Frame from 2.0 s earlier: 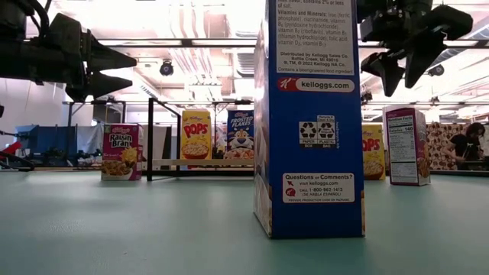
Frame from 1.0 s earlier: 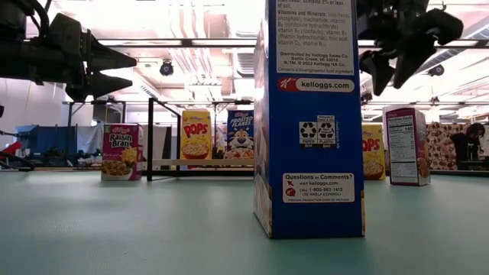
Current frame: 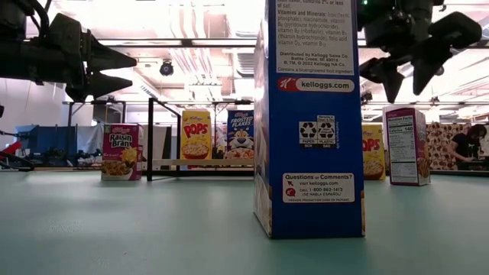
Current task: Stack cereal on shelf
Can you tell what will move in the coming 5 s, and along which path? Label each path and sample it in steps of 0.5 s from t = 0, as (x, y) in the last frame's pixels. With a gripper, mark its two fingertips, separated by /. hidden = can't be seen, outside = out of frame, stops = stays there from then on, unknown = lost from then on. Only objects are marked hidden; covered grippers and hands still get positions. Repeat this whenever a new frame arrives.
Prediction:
purple Raisin Bran cereal box: (407, 146) (407, 146) (407, 146) (407, 146) (407, 146) (407, 146) (406, 146) (382, 134) (346, 115) hidden hidden
robot's right gripper: (413, 102)/(391, 109) (414, 118)/(389, 123) (429, 124)/(391, 133) (426, 125)/(391, 133) (423, 127)/(387, 134) (423, 135)/(388, 141) (412, 136)/(392, 139) (387, 123)/(374, 126) (328, 75)/(321, 82) (301, 80)/(298, 79) (296, 100)/(295, 97)

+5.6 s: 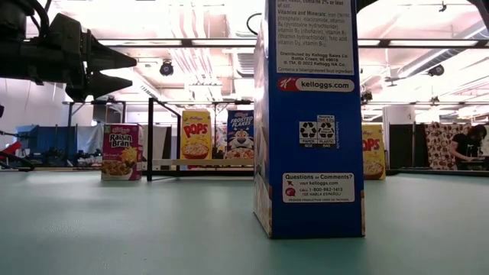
robot's right gripper: (290, 110)/(290, 109) (290, 117)/(290, 116) (289, 123)/(289, 121) (289, 127)/(288, 125) (290, 128)/(289, 126) (291, 128)/(289, 126) (292, 123)/(290, 121) stops

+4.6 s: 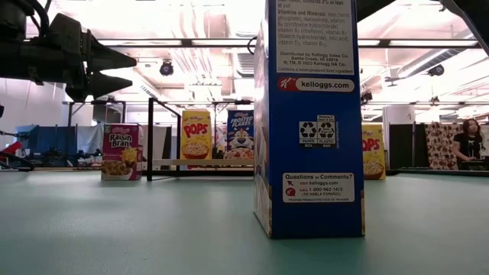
robot's right gripper: (291, 125)/(290, 123) (293, 124)/(291, 123) (293, 123)/(291, 121) (294, 123)/(291, 120) (294, 109)/(291, 107) (303, 69)/(303, 76) (383, 48)/(362, 67) (474, 32)/(425, 56) outside outside outside

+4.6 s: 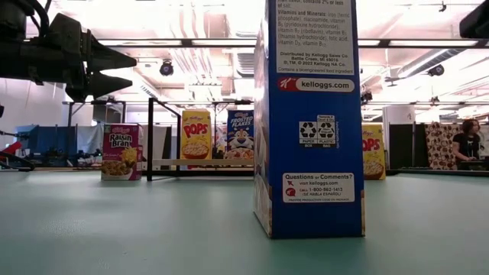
robot's right gripper: outside outside outside outside outside/(459, 76) (351, 82)/(342, 84) (314, 84)/(310, 87) (302, 85)/(299, 88) (296, 104)/(294, 106) (292, 121)/(290, 122) (290, 123)/(288, 123)

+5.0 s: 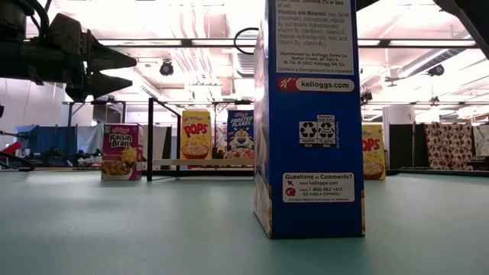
robot's right gripper: (290, 123)/(288, 123) (291, 125)/(288, 124) (291, 125)/(288, 124) (295, 125)/(291, 125) (294, 125)/(291, 124) (299, 127)/(296, 126) (298, 123)/(296, 123) (299, 114)/(296, 115) (311, 95)/(305, 100) (349, 85)/(339, 94) (368, 115)/(358, 116)

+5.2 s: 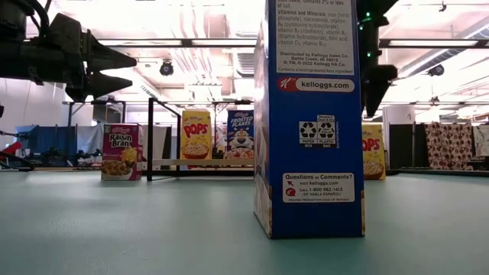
yellow Corn Pops cereal box: (366, 152) (366, 152) (366, 152) (366, 152) (369, 151) (374, 146) (375, 141) hidden hidden (265, 148) (262, 147)
robot's right gripper: (369, 124)/(358, 123) (363, 133)/(353, 131) (364, 136)/(353, 134) (364, 145)/(353, 142) (361, 146)/(353, 144) (368, 136)/(362, 137) (364, 128)/(356, 130) (320, 129)/(310, 130) (284, 131)/(275, 131) (258, 130)/(251, 130) (259, 129)/(251, 130)

